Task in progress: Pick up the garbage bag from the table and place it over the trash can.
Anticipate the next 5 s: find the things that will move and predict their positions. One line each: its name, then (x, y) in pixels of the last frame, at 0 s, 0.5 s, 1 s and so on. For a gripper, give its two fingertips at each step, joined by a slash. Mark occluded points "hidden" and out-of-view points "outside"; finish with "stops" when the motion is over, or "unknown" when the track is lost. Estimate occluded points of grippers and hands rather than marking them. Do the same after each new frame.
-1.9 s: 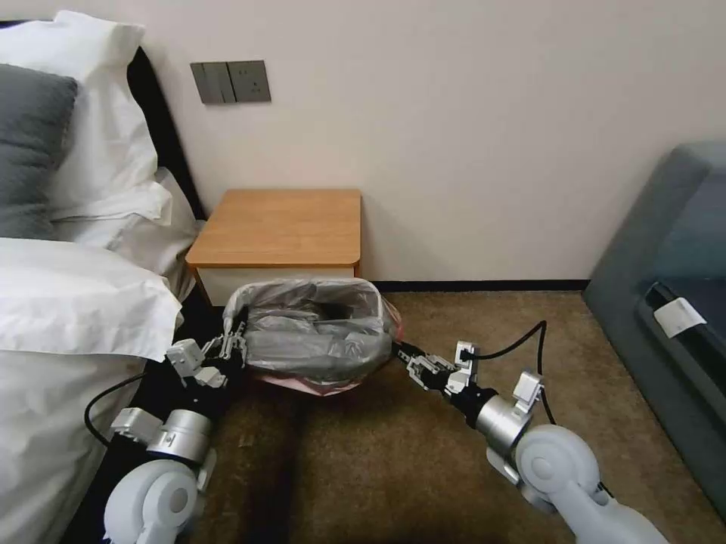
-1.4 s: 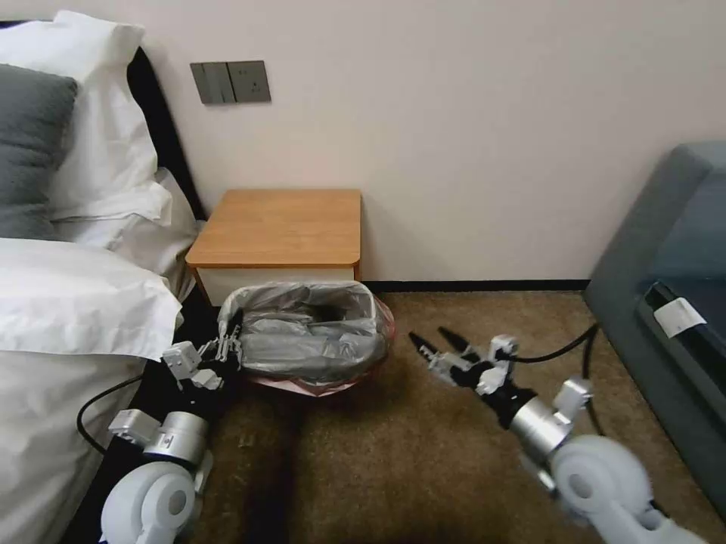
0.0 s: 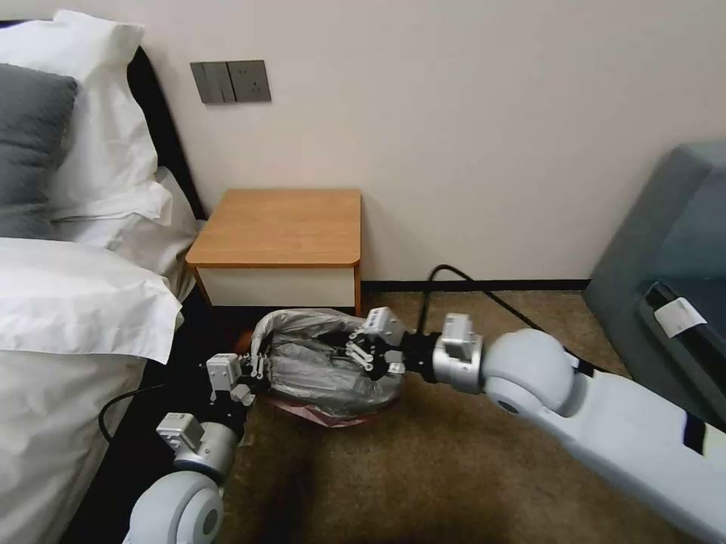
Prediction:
gray garbage bag: (324, 365) (321, 361) (322, 357) (327, 355) (333, 355) (339, 356) (344, 356) (346, 358) (348, 362) (341, 361) (332, 360)
rectangular trash can: (324, 368) (321, 364) (322, 360) (327, 358) (333, 359) (339, 359) (344, 360) (346, 362) (348, 365) (341, 365) (332, 364)
robot's left gripper: (266, 332)/(270, 332) (264, 324)/(269, 324) (261, 319)/(266, 320) (267, 316)/(271, 317) (275, 314)/(279, 314) (280, 314)/(284, 314) (285, 313)/(290, 314) (287, 315)/(291, 316) (289, 320)/(293, 321) (281, 323)/(286, 324) (269, 324)/(273, 324)
robot's right gripper: (323, 337)/(323, 337) (297, 343)/(297, 343) (303, 334)/(303, 334) (306, 340)/(306, 341) (312, 343)/(312, 343) (320, 343)/(320, 343) (324, 344)/(324, 344) (327, 345)/(327, 345) (328, 346)/(327, 346) (322, 346)/(322, 346) (320, 339)/(319, 339)

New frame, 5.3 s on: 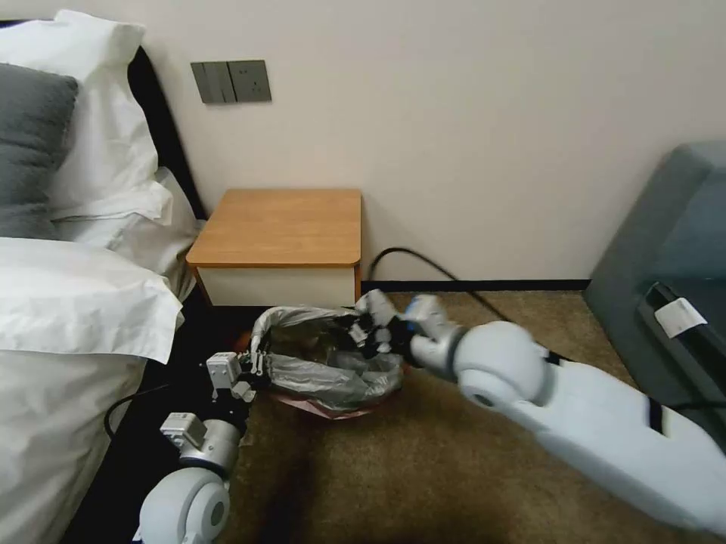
gray garbage bag: (326, 362) (321, 372) (327, 391) (347, 416) (364, 425) (368, 430) (365, 425) (359, 420) stops
rectangular trash can: (326, 365) (322, 375) (328, 395) (347, 420) (364, 427) (368, 432) (365, 427) (360, 423) stops
robot's left gripper: (264, 328)/(269, 328) (260, 344)/(264, 343) (265, 364)/(268, 363) (284, 389)/(288, 388) (302, 398)/(306, 397) (304, 402)/(308, 401) (292, 404)/(318, 398) (276, 404)/(320, 394) (286, 401)/(330, 396) (269, 400)/(314, 395) (244, 386)/(290, 378)
robot's right gripper: (335, 320)/(335, 320) (421, 290)/(420, 290) (475, 325)/(444, 331) (517, 344)/(459, 349) (527, 339)/(469, 344) (526, 338)/(468, 342) (526, 333)/(468, 337) (518, 331)/(460, 336) stops

